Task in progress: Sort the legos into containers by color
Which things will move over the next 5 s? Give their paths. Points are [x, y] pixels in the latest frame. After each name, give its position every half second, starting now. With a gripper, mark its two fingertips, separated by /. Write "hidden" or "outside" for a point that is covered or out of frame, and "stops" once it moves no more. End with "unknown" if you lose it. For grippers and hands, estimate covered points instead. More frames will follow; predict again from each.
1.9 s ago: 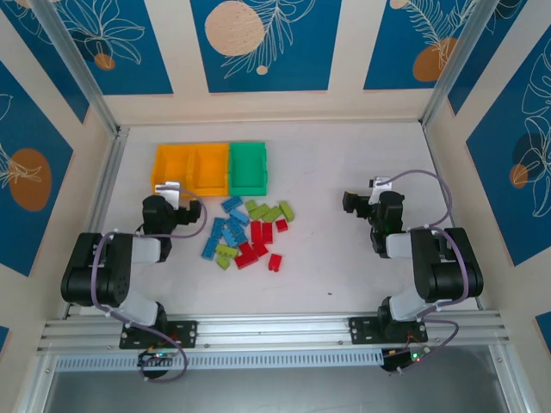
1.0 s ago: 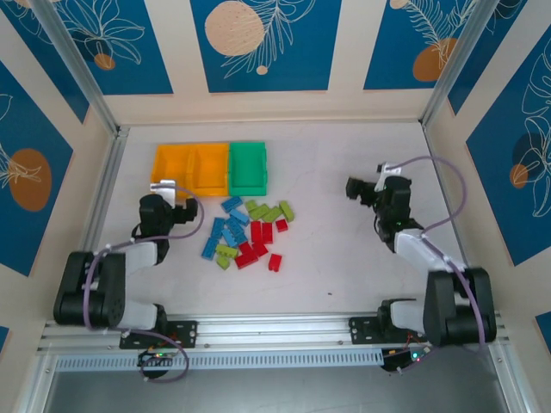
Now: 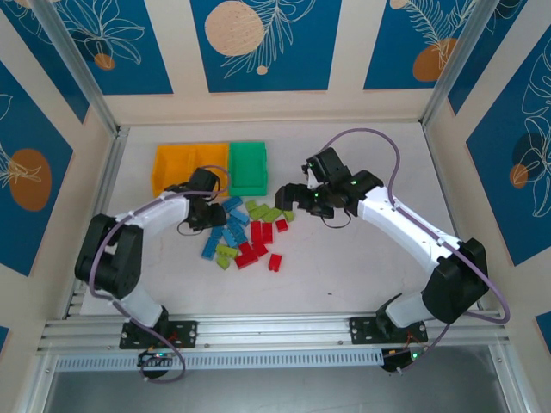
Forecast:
blue lego brick: [218, 228] [216, 227] [191, 191] [176, 170] [176, 171] hidden hidden [176, 171] stops
curved green lego brick: [287, 211] [287, 211] [287, 211] [287, 211] [287, 211] [286, 211] hidden hidden hidden hidden [251, 170]
robot's left gripper: [206, 225]/[220, 222] [210, 227]/[221, 225] [194, 198]/[203, 197] [166, 162]/[174, 159] [162, 155]/[174, 151] [208, 193]/[221, 195] [216, 204]/[234, 209] [219, 205]/[237, 209] [224, 220]/[241, 222] [254, 228]/[272, 232] [275, 220]/[288, 228]
robot's right gripper: [280, 204]/[308, 209] [280, 206]/[309, 210] [276, 202]/[305, 206] [275, 199]/[305, 204] [281, 202]/[309, 203] [279, 213]/[294, 212] [285, 200]/[290, 200] [251, 155]/[256, 155] [238, 160]/[247, 158] [282, 154]/[295, 154] [335, 181]/[352, 185]

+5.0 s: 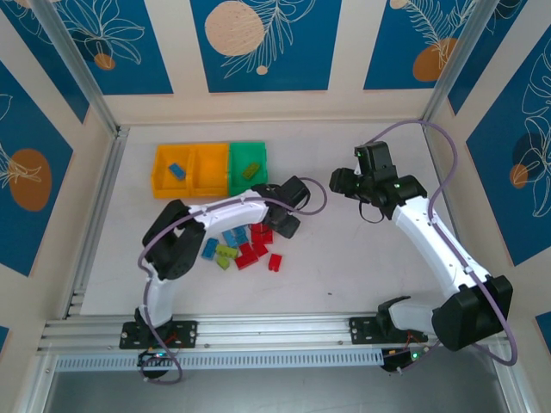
green lego brick: hidden hidden hidden [272, 214] [272, 214] [272, 214] hidden hidden hidden hidden [249, 179]
robot's left gripper: [275, 220]/[288, 229] [276, 225]/[284, 230] [263, 192]/[270, 195] [205, 161]/[214, 160] [202, 155]/[215, 154] [216, 184]/[230, 191] [212, 196]/[226, 204] [204, 192]/[229, 205] [184, 195]/[215, 197] [188, 208]/[219, 205] [193, 233]/[219, 230]
robot's right gripper: [336, 181]/[352, 184] [334, 179]/[350, 183] [322, 179]/[337, 184] [312, 180]/[327, 185] [293, 194]/[308, 199] [261, 214]/[286, 214] [260, 219]/[282, 207] [269, 215]/[284, 208] [243, 152]/[260, 146] [234, 161]/[254, 150] [245, 158]/[268, 149]

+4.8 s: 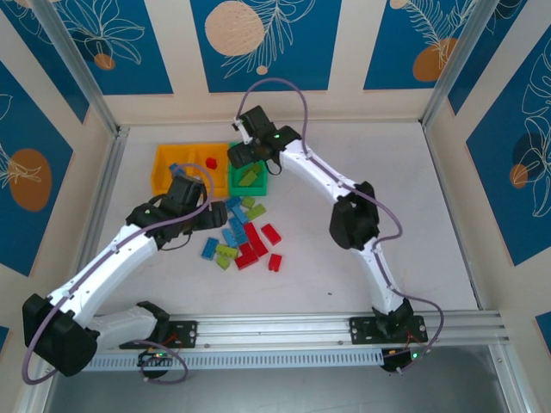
blue lego brick: [210, 249] [209, 249] [208, 249] [194, 209] [180, 169] [181, 161] stops
robot's left gripper: [191, 217]/[219, 213] [198, 244]/[219, 242] [202, 244]/[216, 243] [194, 229]/[203, 227] [165, 165]/[173, 163] [165, 156]/[180, 152] [176, 155]/[191, 153] [198, 197]/[212, 203] [200, 197]/[214, 203] [196, 197]/[215, 204] [178, 192]/[208, 199]
robot's right gripper: [237, 156]/[258, 146] [254, 184]/[276, 178] [255, 193]/[277, 188] [246, 195]/[266, 191] [234, 202]/[255, 197] [241, 198]/[264, 195] [250, 208]/[269, 206] [258, 216]/[275, 213] [260, 237]/[276, 231] [269, 236]/[280, 231] [242, 187]/[250, 185]

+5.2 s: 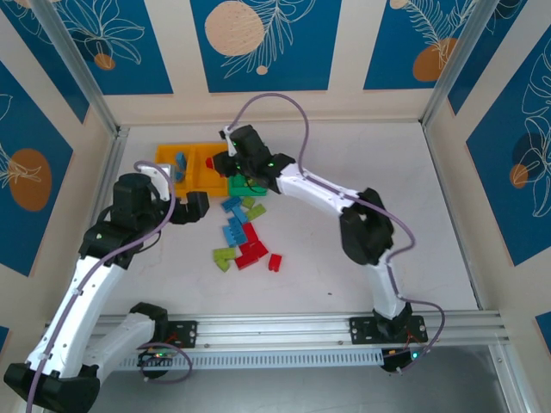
small green lego brick: [223, 264] [223, 264] [223, 264] [223, 264] [221, 265] hidden hidden [257, 158] stops
robot's left gripper: [174, 196]/[205, 196] [175, 207]/[205, 202] [192, 244]/[217, 236] [210, 268]/[230, 264] [214, 268]/[228, 265] [215, 265]/[222, 263] [233, 198]/[240, 197] [237, 148]/[252, 146] [212, 156]/[224, 156] [199, 207]/[215, 222] [207, 227]/[222, 256]
robot's right gripper: [218, 160]/[226, 157] [199, 158]/[211, 152] [227, 157]/[243, 150] [265, 205]/[284, 199] [261, 205]/[281, 199] [261, 205]/[280, 199] [271, 188]/[293, 186] [286, 187]/[309, 189] [270, 239]/[293, 241] [266, 260]/[286, 259] [277, 261]/[286, 261]

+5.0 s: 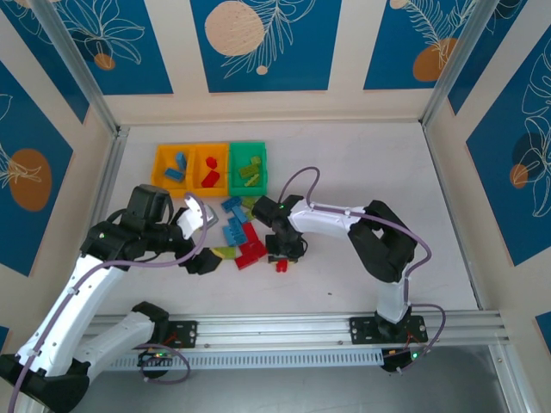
blue lego brick: [230, 237] [230, 237] [230, 237] [230, 237] [230, 237] [223, 241] [199, 222] [177, 184] [172, 172] [173, 173] hidden
notched red lego brick: [282, 263] hidden hidden [211, 169] stops
robot's left gripper: [207, 228]/[222, 256] [187, 198]/[216, 211] [173, 213]/[204, 205] [188, 224]/[213, 211] [216, 234]/[232, 225] [218, 242]/[230, 236] [208, 237]/[214, 235] [161, 167]/[167, 163] [160, 164]/[173, 157] [186, 169]/[196, 166] [190, 201]/[202, 201]
robot's right gripper: [277, 261]/[287, 261] [239, 186]/[247, 184] [206, 158]/[216, 154] [216, 154]/[232, 150] [266, 190]/[284, 189] [269, 191]/[287, 191] [261, 198]/[279, 198] [245, 212]/[262, 211] [249, 212]/[269, 211] [256, 210]/[277, 210] [243, 201]/[260, 197]

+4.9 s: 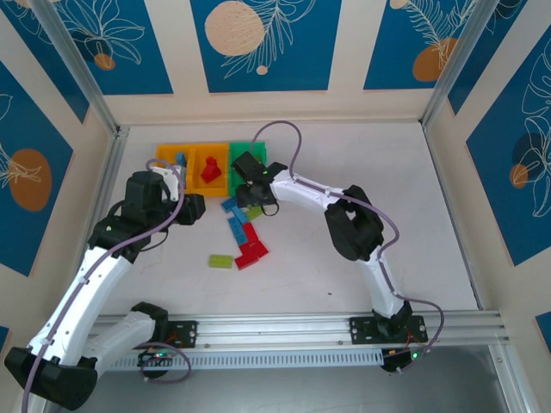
robot's left gripper: [191, 200]/[202, 200] [190, 201]/[203, 201] [189, 200]/[204, 200] [188, 201]/[205, 201] [192, 201]/[220, 208] [183, 216]/[213, 212] [188, 253]/[213, 243] [199, 272]/[230, 267] [205, 263]/[230, 263] [204, 249]/[223, 248] [222, 159]/[240, 157]
robot's right gripper: [244, 201]/[262, 198] [240, 203]/[255, 197] [243, 203]/[258, 197] [250, 204]/[259, 201] [256, 194]/[264, 191] [239, 159]/[249, 155] [244, 154]/[259, 149] [261, 163]/[278, 158] [263, 164]/[279, 160] [263, 172]/[281, 168] [273, 193]/[294, 191]

